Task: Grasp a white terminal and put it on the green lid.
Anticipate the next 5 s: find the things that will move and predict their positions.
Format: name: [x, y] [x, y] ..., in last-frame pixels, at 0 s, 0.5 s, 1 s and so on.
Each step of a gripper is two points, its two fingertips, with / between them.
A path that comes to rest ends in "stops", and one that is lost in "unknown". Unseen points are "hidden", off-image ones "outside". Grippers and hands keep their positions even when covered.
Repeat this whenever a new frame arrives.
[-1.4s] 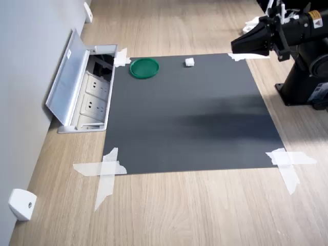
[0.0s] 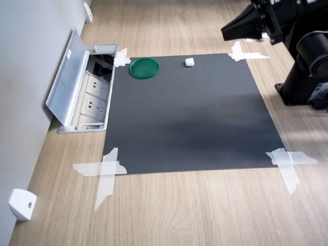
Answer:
white terminal block: [190, 62] [190, 62] [190, 62] [190, 62] [190, 62] [190, 62] [190, 62] [190, 62] [190, 62] [189, 61] [184, 57]
gripper: [225, 36]/[225, 36] [214, 35]/[214, 35] [213, 31]/[213, 31] [211, 25]/[209, 20] [199, 24]/[196, 10] [191, 41]/[187, 27] [196, 59]/[192, 45] [195, 66]/[191, 52] [194, 68]/[189, 54] [189, 63]/[187, 57] [186, 53]/[183, 47]

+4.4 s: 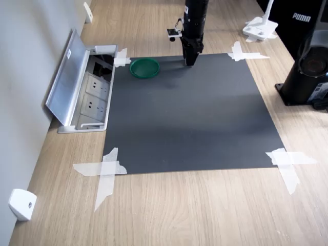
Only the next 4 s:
white terminal block: [189, 62] [189, 57] [166, 59] [143, 61] [144, 66] stops
gripper: [190, 63]/[187, 56] [190, 59]/[187, 53] [154, 33]/[150, 26] [145, 63]/[141, 57] [146, 68]/[142, 61] [143, 53]/[136, 41] [171, 25]/[171, 24] [208, 32]/[208, 32] [223, 47]/[223, 47]

